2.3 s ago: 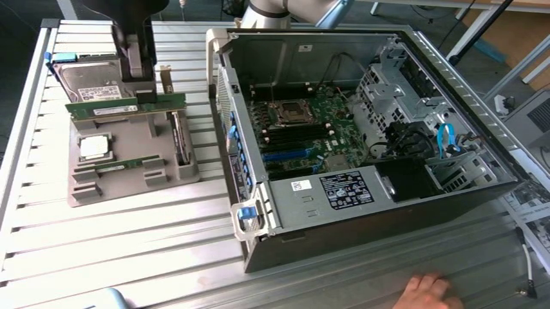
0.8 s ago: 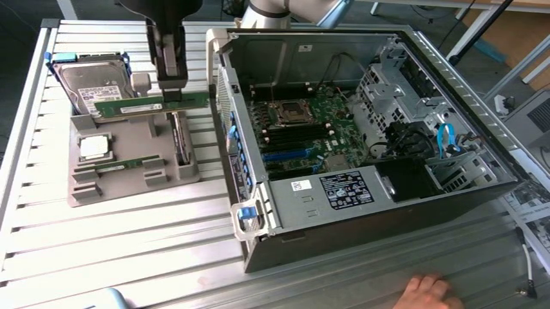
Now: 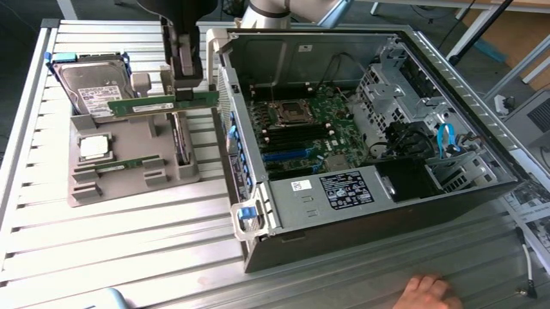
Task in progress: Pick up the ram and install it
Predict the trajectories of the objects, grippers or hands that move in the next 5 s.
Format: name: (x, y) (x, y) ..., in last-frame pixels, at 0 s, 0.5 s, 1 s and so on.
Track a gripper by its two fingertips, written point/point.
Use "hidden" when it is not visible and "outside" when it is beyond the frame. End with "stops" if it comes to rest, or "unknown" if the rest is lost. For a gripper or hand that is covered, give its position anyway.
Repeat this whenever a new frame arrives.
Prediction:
green RAM stick: (164, 104) (172, 103) (180, 103) (190, 103) (198, 102) (205, 101) (213, 101) (222, 100) (231, 99) (240, 99) (248, 99)
black robot gripper: (185, 100)/(185, 95) (193, 100)/(193, 95) (200, 100)/(200, 95) (209, 99)/(209, 94) (217, 99)/(217, 93) (225, 98)/(225, 93) (233, 97)/(233, 92) (242, 97)/(242, 91) (251, 96)/(250, 91) (259, 96)/(258, 91) (267, 95)/(266, 90)

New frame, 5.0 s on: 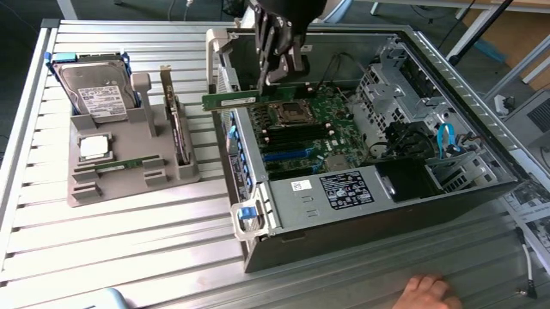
green RAM stick: (248, 99) (255, 98) (261, 98) (267, 97) (273, 96) (280, 96) (286, 95) (293, 95) (298, 94) (303, 94) (304, 94)
black robot gripper: (267, 95)/(266, 90) (273, 95)/(272, 90) (279, 94)/(278, 89) (285, 94)/(284, 89) (291, 94)/(290, 89) (298, 93)/(296, 88) (305, 93)/(303, 88) (311, 92)/(309, 87) (316, 92)/(315, 87) (322, 91)/(320, 87) (323, 91)/(321, 87)

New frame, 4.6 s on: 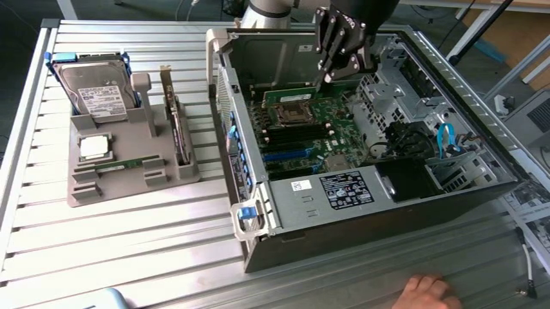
green RAM stick: (304, 94) (304, 94) (304, 94) (305, 94) (306, 93) (306, 93) (306, 93) (306, 93) (306, 93) (310, 92) (315, 92)
black robot gripper: (323, 91)/(321, 87) (323, 91)/(321, 87) (323, 91)/(321, 86) (323, 90)/(321, 86) (324, 90)/(322, 85) (324, 89)/(322, 85) (324, 89)/(323, 85) (325, 89)/(323, 85) (325, 89)/(324, 85) (329, 89)/(327, 85) (334, 89)/(332, 84)

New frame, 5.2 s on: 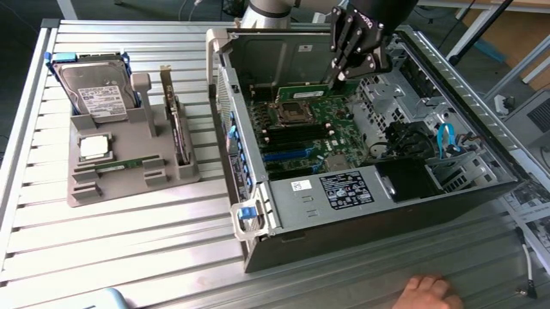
green RAM stick: (317, 92) (318, 92) (319, 92) (318, 93) (318, 94) (318, 95) (317, 96) (316, 98) (315, 100) stops
black robot gripper: (336, 88)/(334, 84) (337, 88)/(335, 84) (338, 89)/(336, 84) (337, 90)/(335, 86) (336, 91)/(335, 87) (336, 92)/(334, 88) (335, 94)/(333, 89) (334, 96)/(332, 91) (333, 98)/(331, 93) (332, 100)/(330, 95) (331, 102)/(329, 97)

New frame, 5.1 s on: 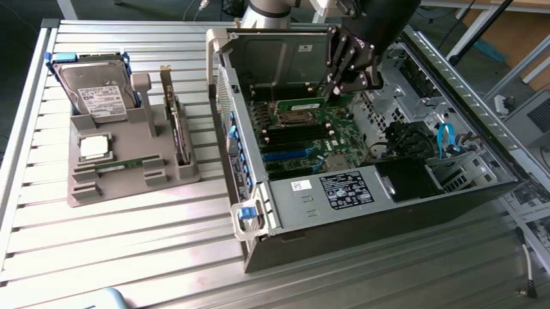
green RAM stick: (314, 104) (312, 108) (311, 111) (309, 115) (308, 118) (307, 120) (306, 122) (307, 123) (311, 122) stops
black robot gripper: (331, 102)/(329, 98) (329, 106)/(327, 101) (327, 109)/(326, 105) (326, 113)/(324, 108) (324, 116)/(322, 111) (323, 118)/(321, 114) (322, 120)/(321, 115) (323, 120)/(321, 116) (327, 120)/(325, 115) stops

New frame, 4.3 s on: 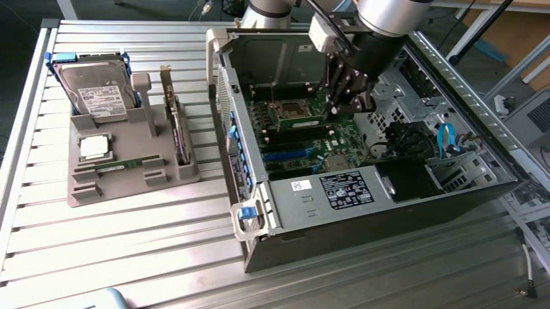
green RAM stick: (313, 122) (313, 121) (313, 120) (313, 119) (314, 119) (313, 116) (312, 114) stops
black robot gripper: (329, 119)/(327, 115) (329, 119)/(327, 114) (329, 118)/(327, 114) (329, 117)/(327, 113) (329, 117)/(327, 113) (328, 114)/(326, 110) (327, 112)/(325, 107) (326, 109)/(324, 105) stops

